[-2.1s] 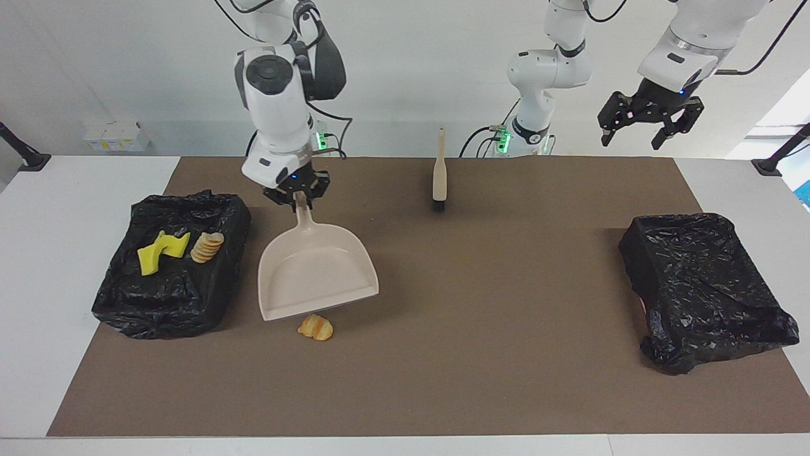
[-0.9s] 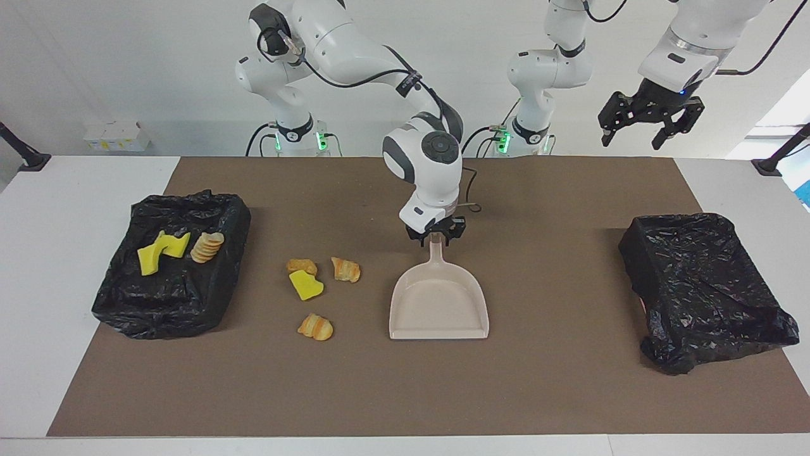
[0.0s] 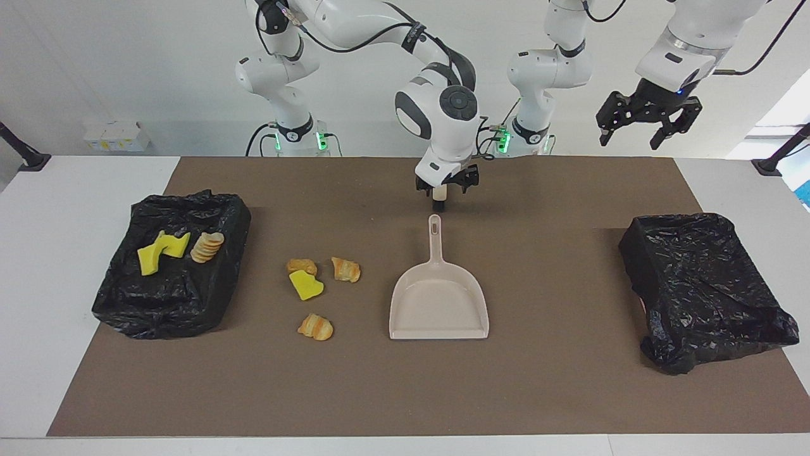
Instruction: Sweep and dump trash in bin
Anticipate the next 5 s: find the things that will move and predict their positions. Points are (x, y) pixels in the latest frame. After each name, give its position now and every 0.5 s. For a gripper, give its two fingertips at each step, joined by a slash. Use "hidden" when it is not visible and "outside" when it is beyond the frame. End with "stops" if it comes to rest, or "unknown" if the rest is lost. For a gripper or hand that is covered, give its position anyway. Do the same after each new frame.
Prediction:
beige brush with black bristles: (439, 174) (439, 174) (439, 174) (439, 174) (436, 172) (416, 160) (385, 151) (374, 154) (364, 163) (351, 185) (319, 211)
robot's left gripper: (605, 143)/(652, 145) (558, 149)/(604, 153) (498, 186)/(541, 190) (448, 223)/(486, 225) (430, 243)/(465, 244) (429, 247)/(464, 248) (424, 250)/(456, 252) (430, 253)/(452, 254) (435, 253)/(447, 254) (435, 250)/(451, 252) (444, 248)/(455, 252)
robot's right gripper: (429, 194)/(462, 192) (430, 170)/(461, 169) (438, 157)/(468, 157) (433, 151)/(452, 153) (439, 149)/(447, 149) (418, 129)/(426, 131) (388, 122)/(396, 125) (368, 120)/(376, 123) (365, 129)/(373, 132) (356, 155)/(364, 157) (320, 178)/(328, 180)

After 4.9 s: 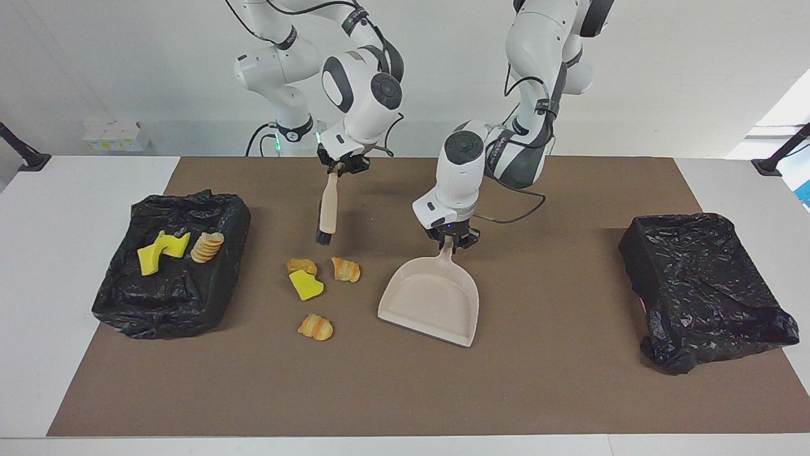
beige dustpan: (432, 294) (436, 296) (444, 298) (457, 295) (452, 276) (441, 256) (439, 251) (441, 251) (449, 254) (455, 257) (458, 259)
beige brush with black bristles: (329, 204) (299, 227) (288, 239) (270, 251) (290, 262) (342, 258) (378, 243) (353, 252) (321, 282) (323, 297) (393, 271)
yellow sponge piece: (305, 285) (305, 285) (305, 285) (305, 285) (321, 287) (366, 283) (408, 274) (423, 270) (435, 275) (445, 279) (450, 281)
brown bread piece: (301, 267) (301, 267) (301, 267) (301, 267) (319, 269) (364, 264) (403, 253) (415, 248) (423, 253) (431, 258) (435, 260)
croissant piece: (346, 269) (346, 269) (346, 269) (346, 269) (351, 269) (385, 260) (420, 248) (430, 243) (437, 247) (444, 250) (447, 252)
striped bread piece: (315, 327) (315, 327) (315, 327) (315, 327) (315, 327) (315, 327) (315, 327) (315, 327) (319, 327) (342, 320) (411, 293)
robot's left gripper: (442, 248)/(453, 251) (457, 251)/(468, 256) (470, 254)/(480, 260) (497, 260)/(505, 268) (499, 252)/(504, 261) (479, 233)/(483, 242) (480, 231)/(483, 239) (481, 231)/(485, 240) (492, 234)/(496, 243) (496, 234)/(501, 242) (498, 234)/(504, 243)
robot's right gripper: (329, 172)/(338, 175) (291, 192)/(300, 194) (284, 202)/(293, 204) (255, 214)/(264, 215) (278, 228)/(287, 228) (330, 228)/(339, 227) (375, 210)/(384, 207) (339, 217)/(348, 215) (275, 254)/(285, 253) (306, 264)/(315, 262) (374, 239)/(383, 236)

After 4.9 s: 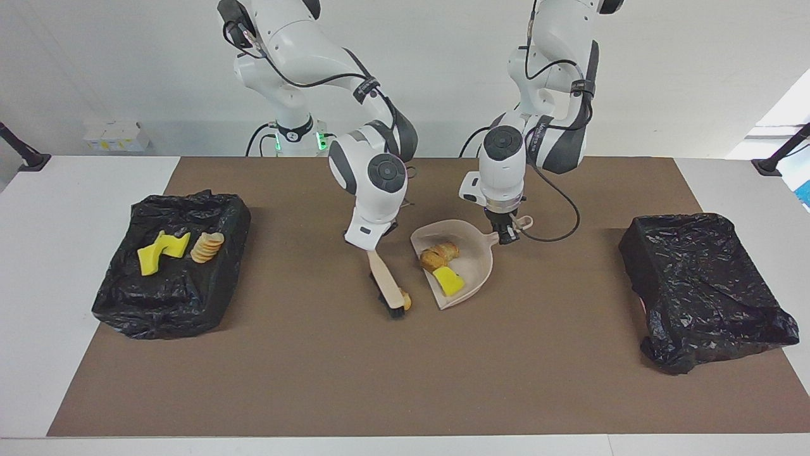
beige dustpan: (457, 258) (463, 261) (471, 261) (484, 262) (538, 256) (620, 241) (703, 232) (741, 236) (766, 239) (785, 228) (765, 222)
beige brush with black bristles: (383, 276) (424, 255) (409, 239) (403, 220) (425, 195) (430, 187) stops
yellow sponge piece: (448, 280) (464, 278) (473, 279) (487, 282) (543, 276) (630, 260) (716, 251) (749, 257) (770, 261) (775, 257) (755, 280)
brown bread piece: (433, 260) (449, 255) (460, 255) (475, 257) (528, 251) (609, 235) (689, 226) (714, 236) (687, 259) (681, 272) (680, 271)
croissant piece: (445, 252) (456, 243) (467, 243) (481, 244) (533, 238) (613, 223) (691, 213) (721, 221) (714, 249) (714, 266) (714, 266)
striped bread piece: (400, 299) (444, 275) (452, 276) (463, 277) (516, 271) (598, 256) (679, 247) (706, 259) (695, 289) (707, 305) (700, 303)
robot's left gripper: (497, 234)/(502, 242) (501, 235)/(507, 244) (506, 237)/(512, 246) (525, 243)/(529, 252) (574, 237)/(580, 247) (673, 218)/(680, 227) (766, 206)/(775, 216) outside outside outside outside
robot's right gripper: (361, 245)/(370, 242) (406, 224)/(414, 221) (409, 212)/(417, 208) (390, 186)/(399, 184) (423, 163)/(431, 162) (419, 165)/(439, 164) (377, 178)/(412, 176) (279, 202)/(320, 197) (183, 187)/(227, 191) (164, 168)/(208, 172) (168, 169)/(212, 172)

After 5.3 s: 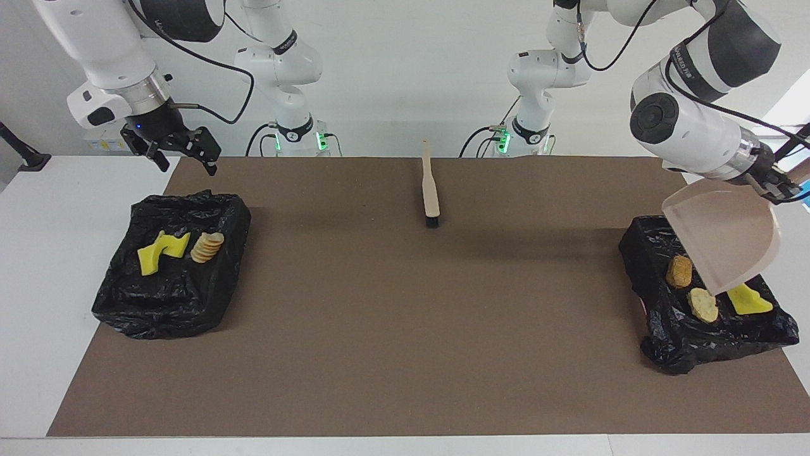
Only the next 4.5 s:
beige dustpan: (726, 229) (633, 249) (558, 280) (491, 303) (467, 312) (440, 311) (427, 309) stops
robot's left gripper: (787, 176)/(798, 188) (681, 208)/(691, 218) (587, 228)/(600, 235) (493, 254)/(506, 257) (450, 263)/(463, 262) (429, 265)/(441, 265) (418, 264)/(435, 265) (434, 254)/(472, 252) (528, 201)/(572, 203) (586, 142)/(634, 146)

